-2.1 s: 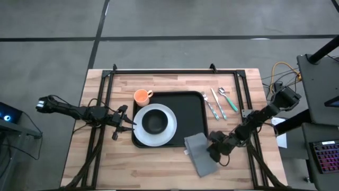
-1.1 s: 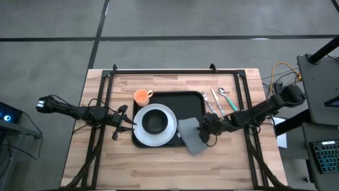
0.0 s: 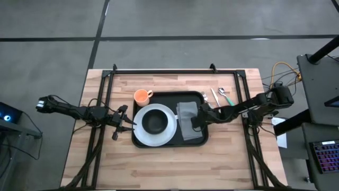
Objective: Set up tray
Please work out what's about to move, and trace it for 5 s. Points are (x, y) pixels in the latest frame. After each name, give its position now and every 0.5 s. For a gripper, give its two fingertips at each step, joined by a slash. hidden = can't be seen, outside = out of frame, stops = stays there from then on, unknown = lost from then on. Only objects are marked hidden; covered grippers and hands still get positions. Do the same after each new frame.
robot's right gripper: (196, 118)/(196, 118) (197, 117)/(197, 117) (197, 118)/(197, 118) (197, 119)/(197, 119) (196, 120)/(198, 118) (197, 120)/(201, 117) (191, 116)/(193, 112) (197, 113)/(201, 109) (197, 114)/(200, 110) (196, 114)/(199, 109) (201, 108)/(205, 104)

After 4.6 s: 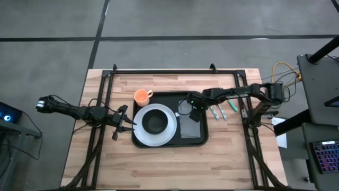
robot's right gripper: (195, 112)/(198, 108) (202, 107)/(206, 104) (199, 106)/(203, 103) (209, 109)/(213, 105) (211, 109)/(215, 106) (211, 111)/(215, 108) (214, 114)/(217, 111) (215, 114)/(216, 113) (215, 114)/(216, 114) (215, 111)/(216, 111) (213, 116)/(213, 116)

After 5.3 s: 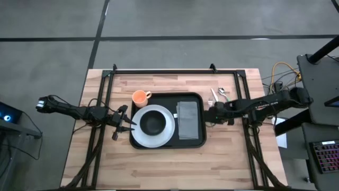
fork with light blue handle: (210, 112) (199, 120) (190, 118) (188, 118) (188, 119) (188, 121) stops
robot's right gripper: (210, 122)/(211, 122) (199, 126)/(200, 127) (190, 127)/(191, 127) (188, 127)/(188, 127) (188, 127)/(188, 127) (188, 129)/(188, 129) (187, 129)/(188, 129) (186, 130)/(189, 131) (185, 130)/(190, 130) (184, 128)/(190, 128) (185, 120)/(189, 119)

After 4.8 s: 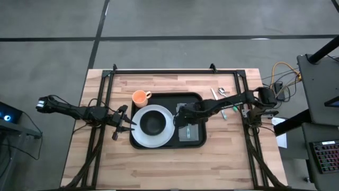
robot's right gripper: (184, 124)/(189, 123) (194, 117)/(198, 115) (200, 106)/(204, 104) (209, 104)/(214, 102) (218, 102)/(222, 100) (220, 101)/(224, 99) (222, 99)/(226, 97) (225, 96)/(229, 95) (226, 98)/(230, 97) stops

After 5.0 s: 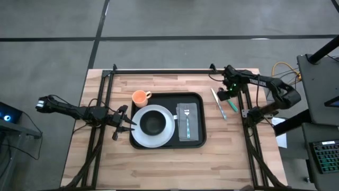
spoon with green handle: (228, 100) (228, 100) (228, 100) (228, 98) (226, 99) (223, 103) (219, 106) (209, 111) (196, 116) (185, 121) (182, 124)
robot's right gripper: (226, 100)/(230, 98) (226, 101)/(229, 100) (227, 101)/(228, 101) (227, 99)/(227, 99) (224, 94)/(225, 94) (224, 98)/(224, 98) (219, 105)/(220, 105) (210, 114)/(211, 114) (194, 118)/(194, 118) (184, 119)/(184, 119) (181, 124)/(182, 124)

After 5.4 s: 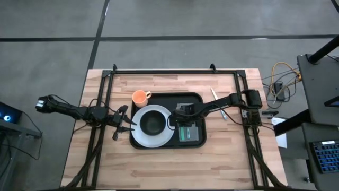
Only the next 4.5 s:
robot's right gripper: (181, 125)/(182, 125) (181, 125)/(183, 125) (178, 123)/(183, 123) (180, 119)/(184, 119) (182, 123)/(185, 122) (182, 127)/(185, 125) (181, 130)/(184, 128) (182, 131)/(185, 129) (183, 133)/(185, 131) (184, 134)/(185, 133)

